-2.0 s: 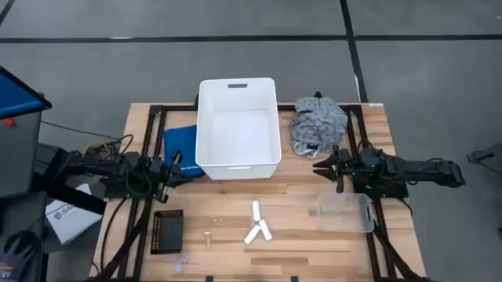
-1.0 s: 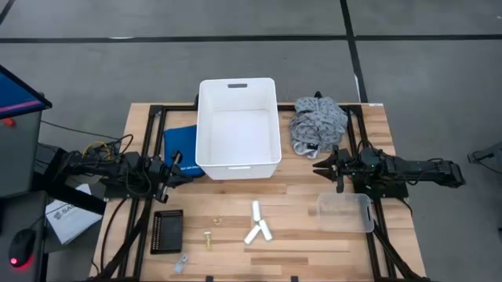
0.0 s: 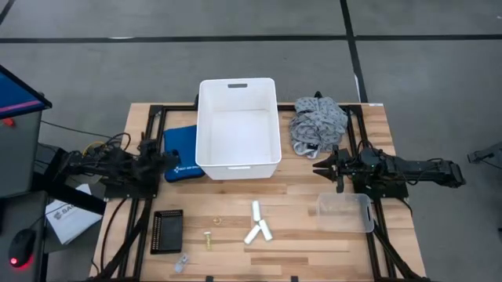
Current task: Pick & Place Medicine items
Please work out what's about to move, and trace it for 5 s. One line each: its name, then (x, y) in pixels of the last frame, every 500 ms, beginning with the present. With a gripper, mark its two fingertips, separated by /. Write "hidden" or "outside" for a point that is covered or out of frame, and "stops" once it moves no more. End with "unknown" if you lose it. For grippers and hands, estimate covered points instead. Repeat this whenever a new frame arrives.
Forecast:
gray patterned cloth: (318, 126) (318, 126) (318, 126) (318, 126) (318, 126) (318, 126) (318, 115) (317, 85) (293, 85) (270, 106) (247, 128)
robot's left gripper: (178, 159)/(178, 159) (173, 141)/(173, 141) (166, 136)/(165, 136) (161, 132)/(158, 138) (159, 120)/(155, 135) (167, 117)/(164, 133) (165, 116)/(162, 131) stops
robot's right gripper: (312, 170)/(312, 166) (312, 170)/(312, 165) (331, 141)/(329, 137) (345, 116)/(346, 111) (318, 118)/(323, 113) (316, 122)/(321, 115) (322, 126)/(322, 126) (333, 91)/(333, 91) (270, 82)/(270, 82) (253, 100)/(253, 100) (258, 94)/(263, 88)

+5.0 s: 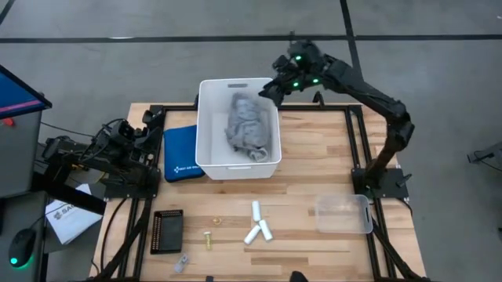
gray patterned cloth: (247, 128) (239, 128) stops
white bandage roll: (265, 230) (265, 230) (265, 230) hidden hidden hidden hidden hidden hidden (293, 239) (320, 224)
robot's left gripper: (165, 116)/(163, 128) (185, 132)/(180, 143) (185, 133)/(180, 144) (183, 132)/(177, 143) (182, 133)/(176, 145) (183, 134)/(176, 145) (185, 135)/(178, 146) (185, 137)/(177, 148) (184, 138)/(176, 150) (184, 141)/(175, 153) (183, 147)/(173, 158)
robot's right gripper: (258, 94)/(263, 88) (300, 121)/(304, 112) (302, 172)/(308, 162) (283, 226)/(290, 218) (264, 246)/(273, 238) (261, 240)/(268, 233) (261, 237)/(268, 230) (264, 235)/(269, 231) (260, 249)/(263, 245) (293, 247)/(296, 244) (320, 233)/(324, 231)

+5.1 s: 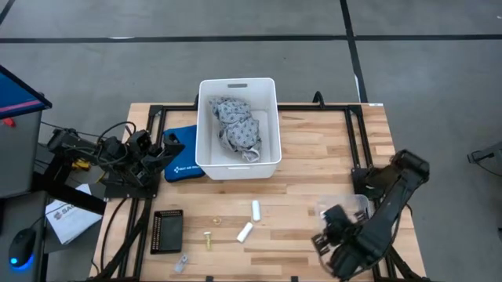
white bandage roll: (327, 221) hidden hidden hidden hidden hidden (354, 215) stops
robot's right gripper: (328, 227)/(332, 225) (344, 217)/(347, 216) (349, 213)/(353, 212) (350, 215)/(358, 212) (334, 226)/(342, 224) (282, 222)/(286, 220) (250, 217)/(257, 215) (250, 216)/(262, 213) (250, 219)/(261, 217) (252, 217)/(258, 216) (258, 223)/(258, 223)

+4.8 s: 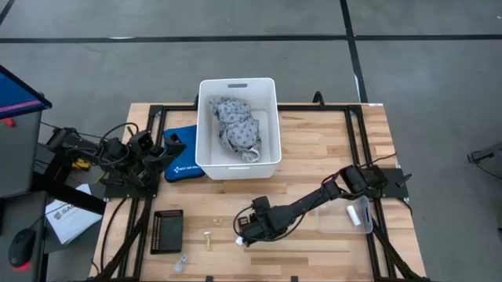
white bandage roll: hidden (264, 237) (303, 244) (329, 223) hidden hidden hidden (347, 218) stops
robot's left gripper: (184, 146)/(174, 158) (184, 147)/(174, 158) (189, 152)/(178, 163) (192, 159)/(181, 170) stops
robot's right gripper: (255, 217)/(258, 217) (262, 248)/(263, 248) (305, 259)/(305, 259) (343, 230)/(343, 230) (347, 226)/(347, 226) (351, 226)/(351, 226) (350, 227)/(354, 225) (350, 225)/(357, 222) (323, 232)/(329, 228) (275, 263)/(275, 253) (255, 252)/(251, 244)

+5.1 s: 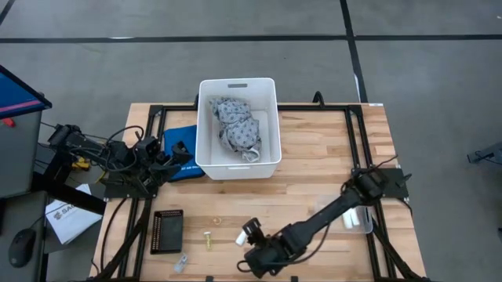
white bandage roll: (243, 235) (243, 235) hidden hidden hidden hidden hidden hidden hidden (331, 214) (334, 215)
robot's right gripper: (252, 249)/(248, 241) (244, 239)/(240, 233) (248, 240)/(243, 235) (243, 238)/(238, 232) (248, 238)/(243, 233) (248, 244)/(245, 240) (265, 276)/(264, 271) (300, 255)/(303, 251) (332, 223)/(336, 221) (333, 215)/(336, 214) (335, 217)/(341, 214)

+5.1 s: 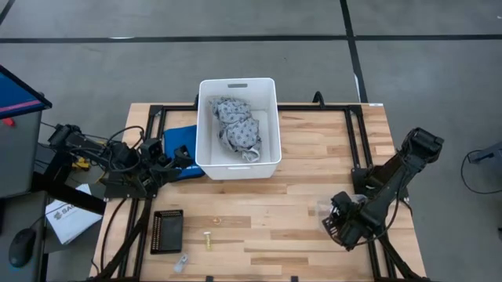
robot's left gripper: (193, 161)/(181, 171) (192, 163)/(180, 173) (203, 193)/(195, 209) (203, 228)/(198, 244) (218, 214)/(217, 229) (217, 211)/(216, 226) (215, 212)/(214, 226) (217, 213)/(217, 222) (216, 217)/(216, 221) (200, 217)/(199, 222) (167, 219)/(166, 224)
robot's right gripper: (335, 217)/(343, 213) (328, 220)/(337, 215) (315, 222)/(322, 217) (312, 221)/(318, 216) (311, 222)/(318, 217) (311, 224)/(317, 219) (310, 224)/(316, 219) (310, 224)/(316, 219) (310, 224)/(316, 219) (309, 225)/(315, 219) (305, 226)/(311, 221)

